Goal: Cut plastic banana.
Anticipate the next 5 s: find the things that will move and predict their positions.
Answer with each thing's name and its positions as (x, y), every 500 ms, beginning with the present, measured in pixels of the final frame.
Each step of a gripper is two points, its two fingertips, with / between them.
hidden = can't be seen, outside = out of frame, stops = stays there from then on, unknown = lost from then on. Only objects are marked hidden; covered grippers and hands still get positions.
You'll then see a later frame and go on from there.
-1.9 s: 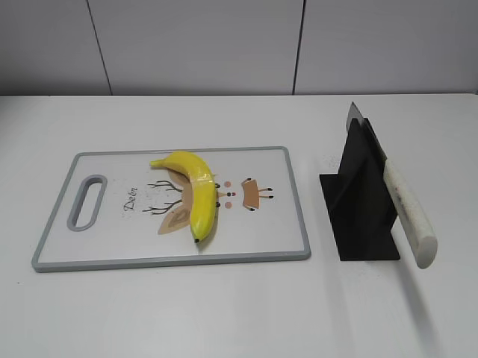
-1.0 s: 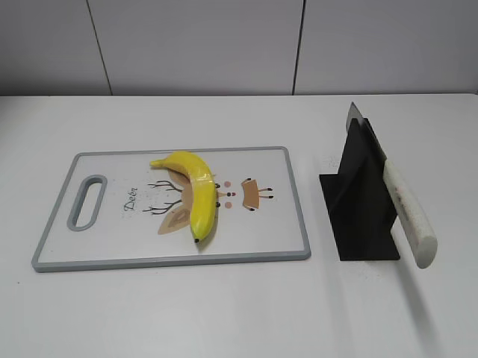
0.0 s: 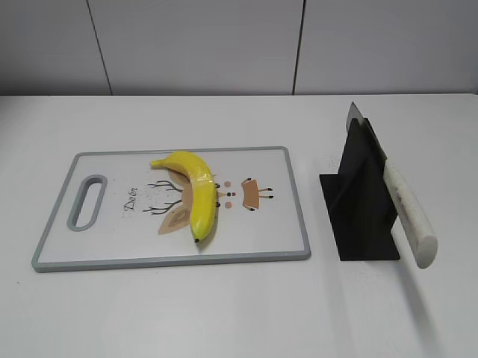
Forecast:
white-handled knife: (390, 184) (390, 184) (390, 184) (390, 184) (390, 184) (397, 176) (409, 163) (421, 148) (434, 78) (413, 46) (348, 57)
robot's right gripper: outside outside (476, 188)/outside (387, 203)/(436, 202) (375, 226)/(420, 223) (393, 241)/(409, 240) (393, 216)/(410, 215) (425, 182)/(443, 182) (457, 108)/(476, 109) (454, 90)/(471, 86) (395, 79)/(404, 71)

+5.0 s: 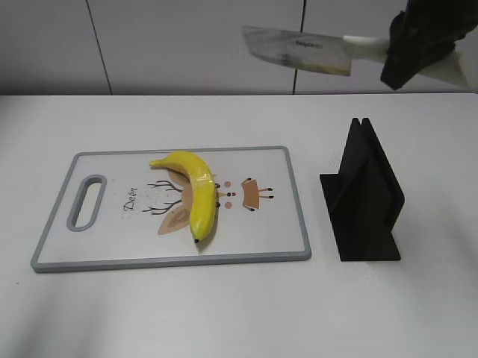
white-handled knife: (348, 57) (266, 82) (239, 101) (224, 108) (220, 111) (219, 143) (219, 167) (219, 157) (219, 97) (229, 101) (262, 82)
robot's left gripper: outside (58, 47)/(73, 90) (137, 93)/(139, 132) (152, 105)/(155, 141) (156, 126)/(156, 127) (163, 135)/(163, 135) (174, 191)/(174, 191) (166, 168)/(166, 169) (144, 101)/(144, 101) (144, 70)/(152, 109) (51, 52)/(83, 85)
robot's right gripper: (395, 79)/(404, 71) (321, 103)/(323, 95) (301, 113)/(300, 104) (290, 114)/(287, 104) (279, 122)/(277, 113) (278, 125)/(276, 116) (278, 193)/(278, 185) (279, 170)/(279, 161) (280, 116)/(280, 106) (284, 117)/(284, 109) (301, 93)/(307, 87)

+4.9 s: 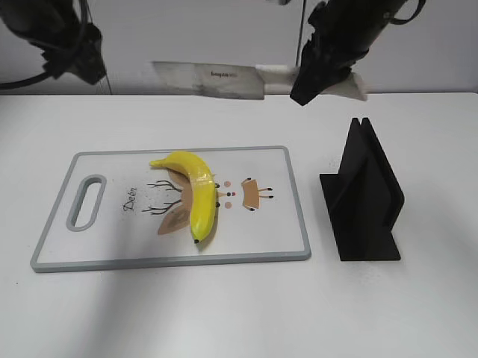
white-handled knife: (254, 81) (302, 86) (351, 90) (390, 96) (393, 112) (396, 127) (398, 142) (396, 162) (390, 184) stops
robot's left gripper: (75, 44)/(103, 80) outside/(16, 94) outside outside outside stops
robot's right gripper: (295, 103)/(299, 96) (334, 70)/(345, 68) (382, 46)/(395, 46) (387, 128)/(401, 129) (390, 153)/(404, 155) (389, 173)/(404, 175) (400, 168)/(415, 172) (401, 183)/(417, 186) (377, 172)/(434, 183) (452, 218)/outside outside

